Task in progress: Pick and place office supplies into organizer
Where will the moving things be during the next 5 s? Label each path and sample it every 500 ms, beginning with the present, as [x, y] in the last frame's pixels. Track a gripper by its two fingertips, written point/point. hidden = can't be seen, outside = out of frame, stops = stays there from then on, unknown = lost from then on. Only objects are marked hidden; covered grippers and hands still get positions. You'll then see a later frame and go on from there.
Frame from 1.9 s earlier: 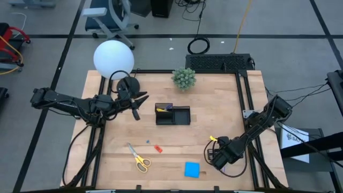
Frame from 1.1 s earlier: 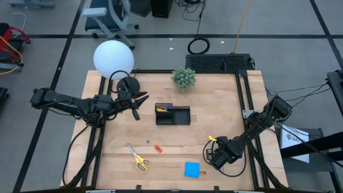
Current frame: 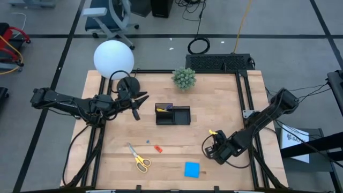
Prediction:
purple pen: hidden hidden [189, 127] [183, 121] [177, 115] [172, 111] [172, 110] [169, 111] stops
robot's left gripper: [148, 92]/[149, 95] [148, 92]/[149, 95] [148, 92]/[149, 95] [150, 98]/[151, 101] [154, 103]/[155, 109] [162, 106]/[163, 117] [168, 107]/[168, 117] [169, 107]/[169, 118] [169, 109]/[169, 117] [169, 110]/[169, 113] [169, 111]/[169, 112]
robot's right gripper: [215, 150]/[215, 150] [198, 139]/[198, 138] [186, 124]/[187, 123] [180, 118]/[180, 117] [175, 112]/[175, 111] [172, 108]/[172, 107] [172, 108]/[172, 107] [168, 109]/[168, 108] stops

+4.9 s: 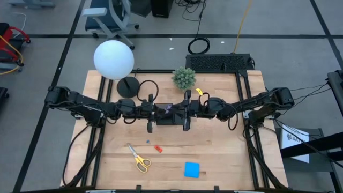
purple pen: [168, 109] [169, 107] [169, 108] [169, 105] [169, 106] [169, 107] [169, 107] [169, 107] [169, 107] [179, 109] [183, 110]
robot's left gripper: [169, 112]/[169, 113] [169, 111]/[169, 112] [169, 113]/[169, 114] [169, 112]/[169, 113] [169, 117]/[169, 118] [168, 118]/[168, 118] [168, 118]/[168, 119] [168, 117]/[168, 118] [169, 116]/[168, 117] [179, 122]/[179, 122] [181, 120]/[181, 120]
robot's right gripper: [168, 109]/[168, 108] [168, 111]/[168, 105] [171, 109]/[173, 103] [176, 115]/[177, 110] [179, 115]/[179, 113] [177, 115]/[176, 114] [174, 113]/[173, 113] [171, 111]/[171, 111] [169, 109]/[169, 109] [169, 109]/[169, 109] [172, 108]/[171, 108]

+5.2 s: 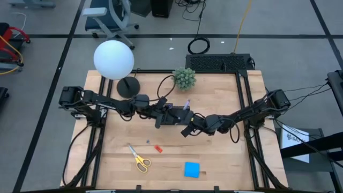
purple pen: [183, 110] [183, 110] [183, 110] [184, 110] [184, 110] [183, 111] [182, 110] [177, 107] [171, 107] [167, 107] [164, 107]
robot's left gripper: [181, 120]/[180, 120] [180, 120]/[180, 120] [180, 121]/[180, 121] [180, 118]/[179, 122] [180, 109]/[178, 114] [172, 103]/[170, 110] [159, 95]/[159, 104] [149, 92]/[149, 100] stops
robot's right gripper: [172, 110]/[172, 109] [175, 112]/[175, 111] [176, 110]/[176, 110] [176, 109]/[176, 109] [178, 108]/[178, 107] [177, 108]/[178, 107] [176, 105]/[176, 105] [173, 102]/[173, 101] [170, 102]/[170, 101] [164, 102]/[165, 102] [164, 103]/[164, 103]

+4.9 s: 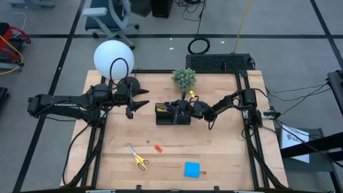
robot's left gripper: [149, 91]/[149, 100] [149, 91]/[149, 100] [149, 93]/[149, 102] [149, 97]/[148, 106] [150, 101]/[148, 110] [150, 109]/[147, 119] [159, 123]/[157, 133] [160, 131]/[157, 141] [166, 143]/[163, 152] [171, 148]/[167, 157] [180, 161]/[176, 169]
robot's right gripper: [164, 103]/[165, 103] [164, 105]/[165, 101] [164, 104]/[165, 100] [164, 110]/[165, 106] [169, 120]/[170, 115] [177, 131]/[177, 126] [178, 126]/[179, 121] [182, 138]/[182, 133] [190, 151]/[190, 147] [193, 159]/[192, 155] [199, 167]/[198, 163]

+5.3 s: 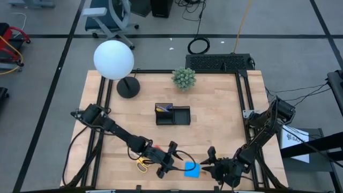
blue sticky note pad: [192, 169] [191, 169] [191, 169] [190, 169] [190, 169] [190, 169] [189, 168] [189, 168] [187, 166] [185, 165] [184, 164]
robot's left gripper: [183, 161]/[179, 169] [186, 160]/[183, 169] [185, 162]/[181, 170] [183, 162]/[179, 171] [184, 163]/[180, 171] [187, 165]/[184, 173] stops
robot's right gripper: [202, 169]/[200, 165] [200, 172]/[199, 168] [197, 172]/[196, 168] [197, 171]/[196, 169] [197, 171]/[196, 169] [196, 172]/[195, 169] [196, 172]/[195, 170] [195, 169]/[194, 167] [192, 165]/[191, 163] stops

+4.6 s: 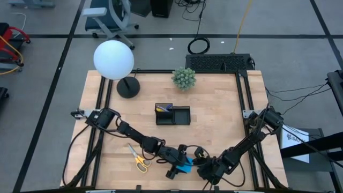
robot's left gripper: [190, 165]/[187, 173] [188, 163]/[184, 172] [183, 159]/[181, 167] stops

